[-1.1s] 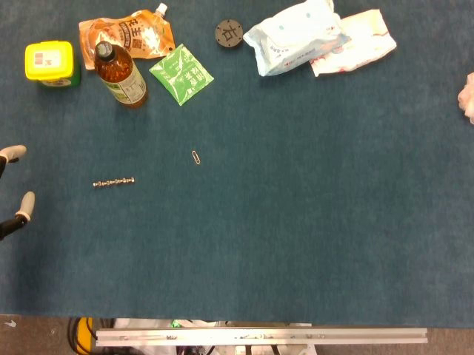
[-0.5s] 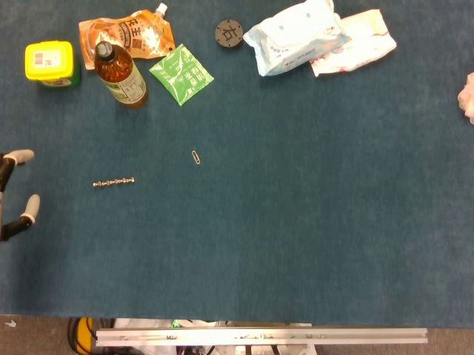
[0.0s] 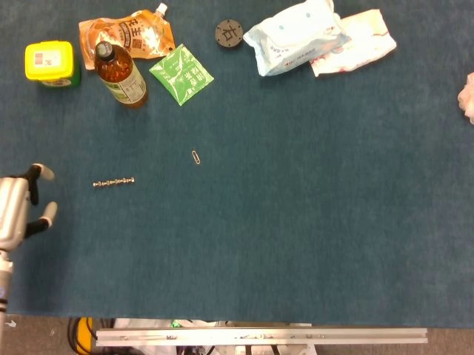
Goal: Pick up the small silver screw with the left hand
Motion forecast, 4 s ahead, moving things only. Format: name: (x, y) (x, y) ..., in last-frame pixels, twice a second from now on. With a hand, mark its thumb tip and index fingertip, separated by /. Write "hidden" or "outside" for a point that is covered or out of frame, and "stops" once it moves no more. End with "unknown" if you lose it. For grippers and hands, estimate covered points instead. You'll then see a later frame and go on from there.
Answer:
silver beaded metal rod: (114, 182) (114, 182) (114, 182) (114, 182) (114, 182) (114, 182) (114, 180) (118, 177) (138, 170)
left robot hand: (53, 204)/(53, 177) (87, 202)/(85, 180) (98, 197)/(96, 176) (104, 194)/(98, 177) (105, 192)/(101, 177) (103, 188)/(101, 181) (104, 185)/(101, 180) (107, 182)/(104, 176) (127, 173)/(125, 167)

